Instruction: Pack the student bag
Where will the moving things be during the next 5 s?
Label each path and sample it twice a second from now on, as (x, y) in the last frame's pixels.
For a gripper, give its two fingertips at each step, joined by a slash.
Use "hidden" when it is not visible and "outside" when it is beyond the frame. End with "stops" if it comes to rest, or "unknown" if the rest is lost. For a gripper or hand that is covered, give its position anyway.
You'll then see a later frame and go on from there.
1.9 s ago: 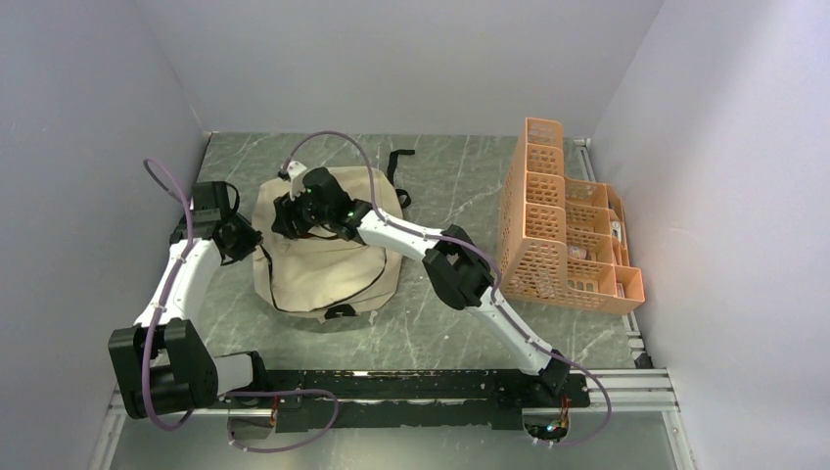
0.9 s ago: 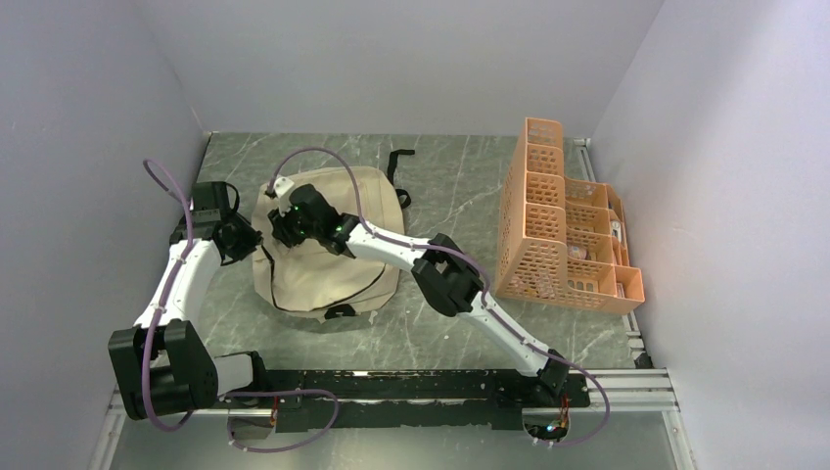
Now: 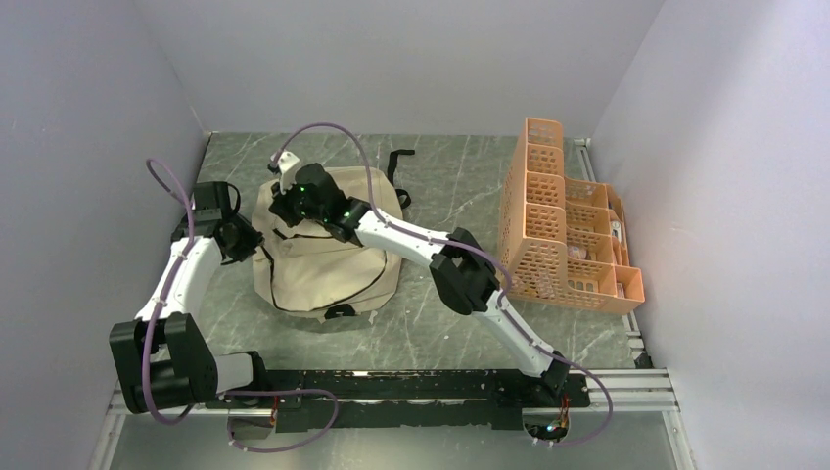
robot's left gripper: (254, 250)/(261, 243) (264, 239)/(272, 229) (275, 231)/(282, 220) (276, 232)/(283, 222) (281, 233)/(288, 223) (278, 239)/(285, 229) (286, 236)/(292, 230) (284, 227)/(284, 227) (295, 207)/(295, 207) (334, 202)/(334, 202) (315, 194)/(315, 194)
robot's right gripper: (271, 210)/(271, 210) (298, 223)/(300, 222) (310, 224)/(312, 222) (314, 225)/(316, 223) (314, 225)/(316, 223) (315, 226)/(317, 224) (319, 230)/(321, 228) (322, 231)/(324, 229) (330, 227)/(333, 226) (348, 227)/(355, 224) (323, 211)/(333, 208)

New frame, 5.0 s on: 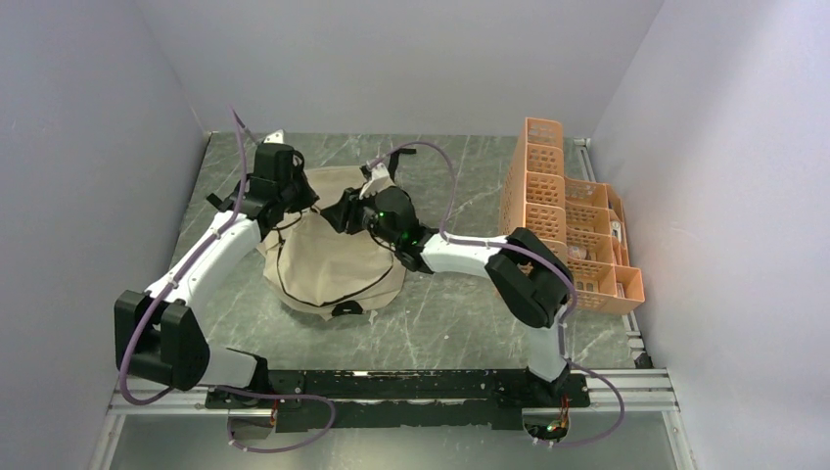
robot's left gripper: (315, 194)/(315, 194) (312, 194)/(312, 194) (312, 193)/(312, 193) (273, 201)/(287, 191) (277, 220)/(291, 209) (290, 219)/(290, 219) (275, 227)/(275, 227) (271, 231)/(271, 230) (268, 234)/(268, 234) (269, 234)/(269, 234) (257, 231)/(264, 225)
robot's right gripper: (322, 211)/(332, 208) (309, 206)/(319, 203) (305, 203)/(310, 201) (308, 202)/(308, 202) (308, 202)/(308, 202) (309, 206)/(309, 206) (316, 217)/(316, 217) (347, 219)/(347, 219) (376, 216)/(376, 216) (376, 224)/(376, 224) (398, 203)/(409, 202)

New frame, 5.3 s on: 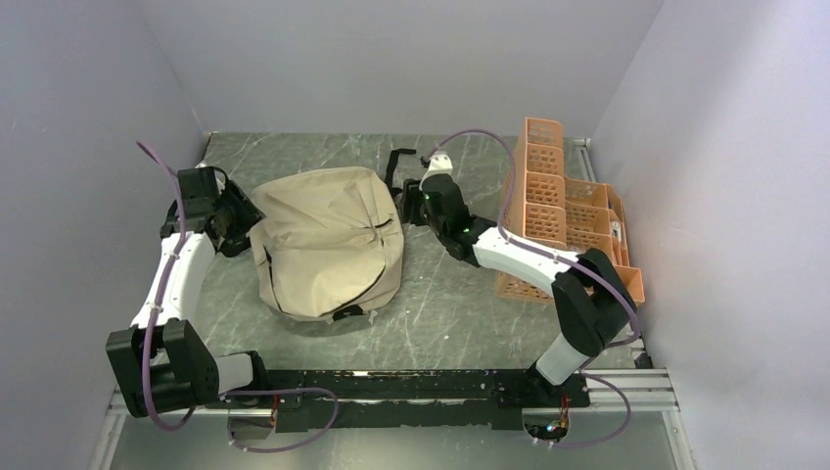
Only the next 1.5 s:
robot's left gripper: (248, 227)/(263, 216) (265, 233)/(294, 220) (241, 192)/(278, 183) (211, 160)/(251, 146)
robot's right gripper: (400, 203)/(418, 201) (403, 237)/(425, 235) (418, 179)/(459, 173) (498, 149)/(548, 148)

